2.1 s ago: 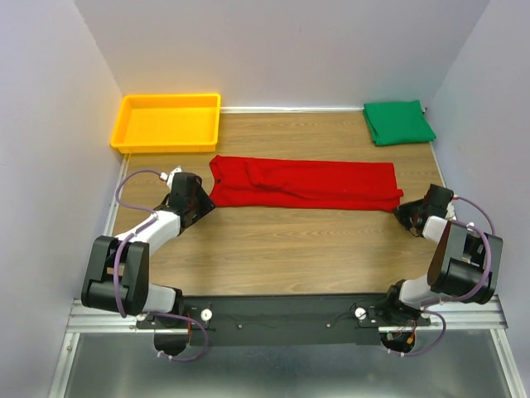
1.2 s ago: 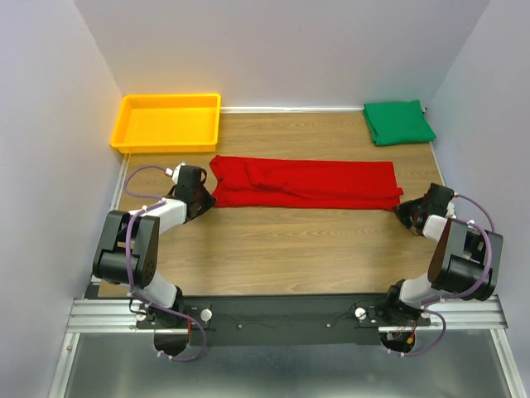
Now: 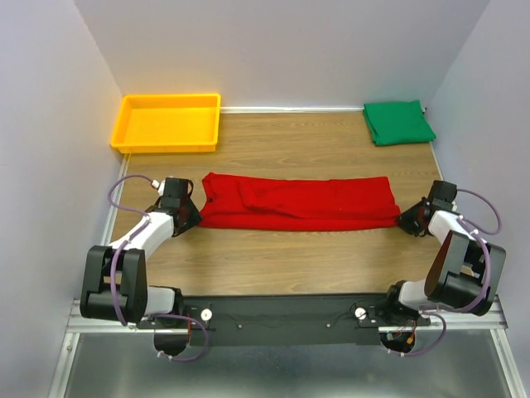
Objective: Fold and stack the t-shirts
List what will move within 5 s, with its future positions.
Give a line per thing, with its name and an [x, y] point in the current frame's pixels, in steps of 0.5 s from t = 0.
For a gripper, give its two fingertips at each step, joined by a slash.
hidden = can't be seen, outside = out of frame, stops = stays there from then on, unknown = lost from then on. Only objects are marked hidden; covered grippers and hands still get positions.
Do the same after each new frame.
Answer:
robot's left gripper: [189, 225]/[198, 219] [163, 203]/[185, 191] [158, 189]/[182, 180] [159, 188]/[183, 180] [159, 188]/[183, 180] [159, 189]/[183, 180] [159, 188]/[183, 180] [161, 189]/[184, 181] [162, 189]/[185, 181] [162, 189]/[185, 181] [166, 191]/[189, 184]
robot's right gripper: [398, 221]/[401, 225] [395, 200]/[408, 215] [376, 200]/[385, 219] [376, 203]/[384, 223] [377, 199]/[385, 218] [374, 192]/[382, 210] [373, 163]/[382, 180] [361, 165]/[371, 181] [328, 190]/[338, 205] [313, 167]/[323, 181] [293, 161]/[306, 166]

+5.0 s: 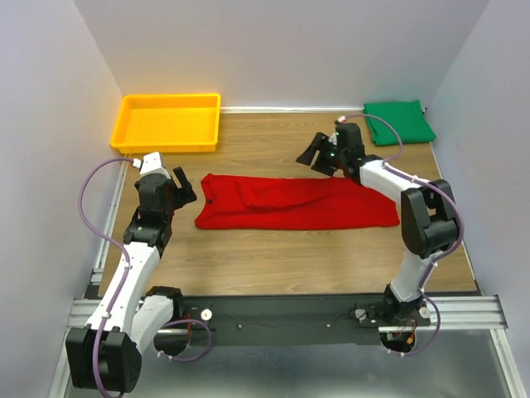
robot's left gripper: [165, 191]/[189, 184] [169, 193]/[192, 186] [169, 193]/[192, 186] [174, 195]/[196, 189] [179, 197]/[200, 192] stops
robot's right gripper: [296, 161]/[310, 167] [251, 205]/[260, 198] [257, 205]/[261, 200] [258, 186]/[258, 186] [265, 177]/[265, 177] [267, 182]/[277, 176] [235, 175]/[244, 168] [240, 188]/[245, 184] [244, 180]/[247, 178] [243, 182]/[249, 176] [248, 177]/[252, 174]

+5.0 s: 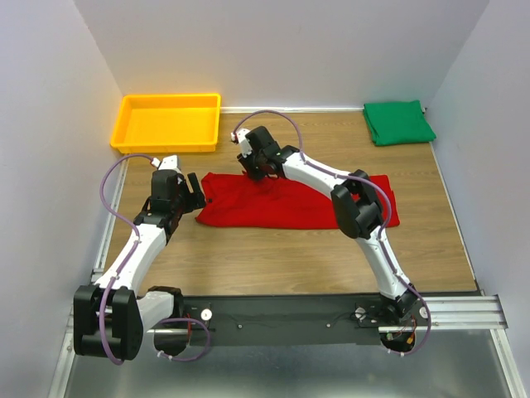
robot's left gripper: [181, 200]/[202, 195] [181, 200]/[202, 196] [182, 200]/[203, 196] [191, 201]/[207, 197] [210, 172]/[225, 170] [229, 159]/[241, 159] [235, 165]/[247, 165] [240, 164]/[251, 165] [249, 164]/[252, 164] stops
robot's right gripper: [248, 177]/[252, 174] [250, 174]/[250, 174] [255, 164]/[255, 164] [252, 171]/[257, 167] [290, 168]/[294, 168] [275, 176]/[278, 176] [273, 181]/[276, 182] stops

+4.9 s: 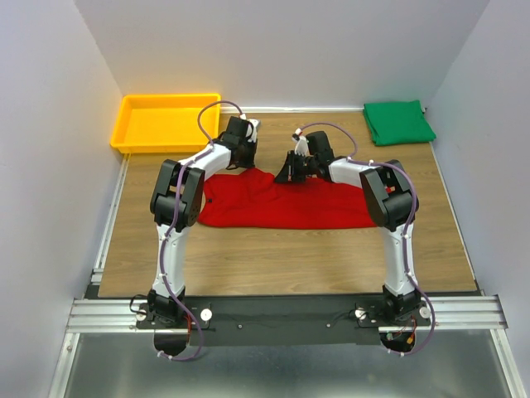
robot's left gripper: [253, 166]/[253, 166] [247, 160]/[247, 160] [244, 154]/[244, 154] [241, 162]/[241, 162] [236, 170]/[236, 170] [232, 177]/[232, 177] [228, 184]/[228, 184] [217, 180]/[229, 180] [190, 179]/[205, 178] [186, 183]/[201, 181] [186, 182]/[201, 180]
robot's right gripper: [274, 182]/[274, 182] [275, 180]/[275, 180] [277, 175]/[277, 175] [279, 179]/[279, 179] [276, 182]/[276, 182] [272, 191]/[272, 191] [268, 202]/[269, 201] [266, 210]/[269, 208] [258, 190]/[261, 189] [252, 211]/[253, 210] [246, 196]/[247, 195]

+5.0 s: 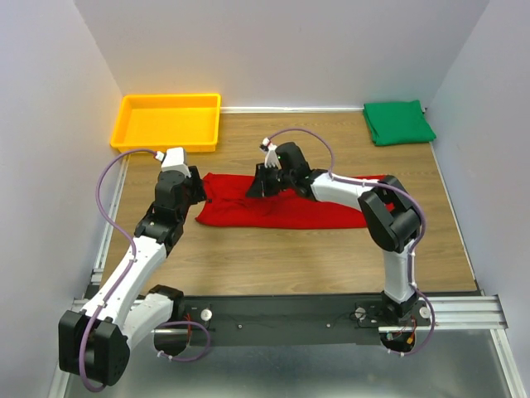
red t-shirt: [296, 201] [296, 202] [297, 203] [298, 204] [303, 205] [303, 206] [310, 202] [334, 187] [338, 185] [338, 185] [310, 197]
robot's left gripper: [186, 182]/[201, 180] [187, 183]/[202, 181] [210, 195]/[222, 193] [211, 207]/[222, 202] [211, 186]/[222, 180] [163, 158]/[182, 150] [164, 179]/[183, 172] [167, 179]/[187, 173] stops
robot's right gripper: [246, 196]/[247, 195] [238, 202]/[240, 201] [287, 176]/[288, 176] [349, 199]/[351, 201] [369, 213]/[372, 218] [268, 182]/[274, 181] [234, 192]/[239, 191] [282, 141]/[287, 145] [310, 144]/[318, 146] [336, 213]/[344, 215] [278, 223]/[286, 222]

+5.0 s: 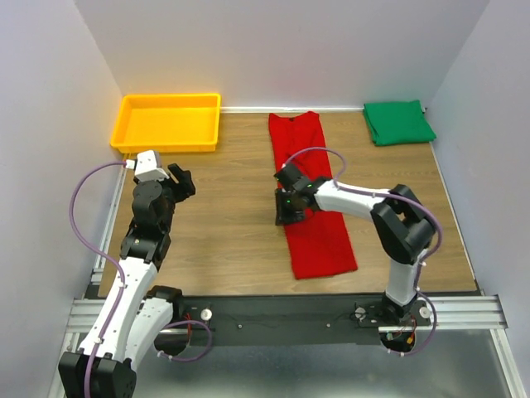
red t-shirt: [311, 197] [291, 195] [291, 195] [291, 195] [291, 195] [291, 195] [291, 195] [291, 197] [289, 204] [291, 177] [291, 170]
robot's left gripper: [168, 176]/[188, 171] [190, 181]/[209, 180] [232, 213]/[249, 214] [242, 247]/[259, 248] [244, 257]/[258, 259] [250, 262]/[259, 264] [256, 264]/[261, 265] [258, 266]/[258, 266] [256, 275]/[256, 275] [263, 199]/[263, 199] [262, 168]/[262, 168]
robot's right gripper: [277, 223]/[286, 222] [253, 216]/[263, 215] [312, 260]/[325, 260] [314, 264]/[327, 266] [314, 269]/[317, 269] [315, 269]/[315, 269] [315, 269]/[315, 269] [315, 269]/[315, 269] [318, 268]/[318, 268] [322, 200]/[322, 200] [322, 174]/[322, 174]

